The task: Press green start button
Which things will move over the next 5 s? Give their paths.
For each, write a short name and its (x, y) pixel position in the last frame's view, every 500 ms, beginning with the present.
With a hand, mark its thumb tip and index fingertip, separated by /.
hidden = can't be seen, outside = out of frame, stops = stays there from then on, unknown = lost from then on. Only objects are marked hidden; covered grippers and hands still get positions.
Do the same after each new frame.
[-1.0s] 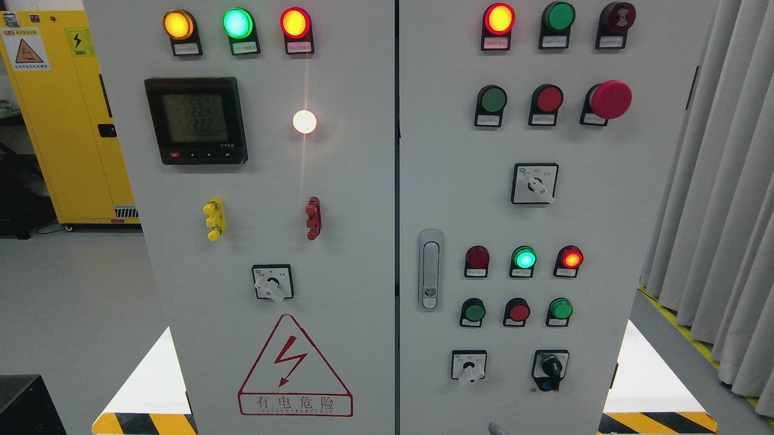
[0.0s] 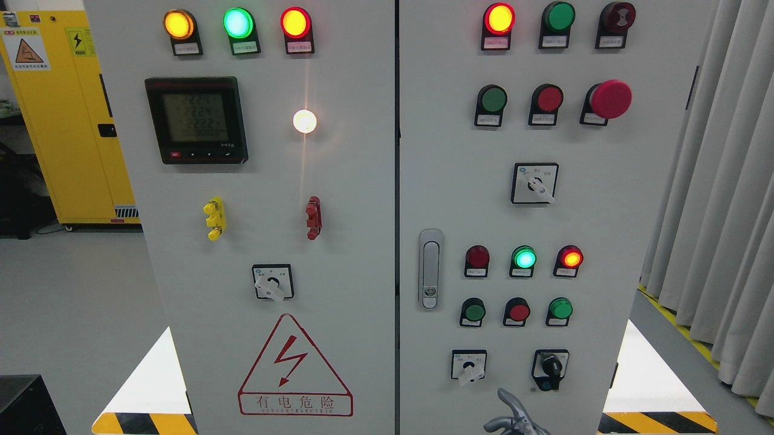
robot hand: (481, 434)/(499, 390) (481, 425)/(480, 357) (488, 394)/(481, 328) (489, 382)/(485, 318) (488, 379)/(485, 316) (483, 377)/(481, 316) (478, 377)/(476, 316) (476, 376)/(474, 314) stops

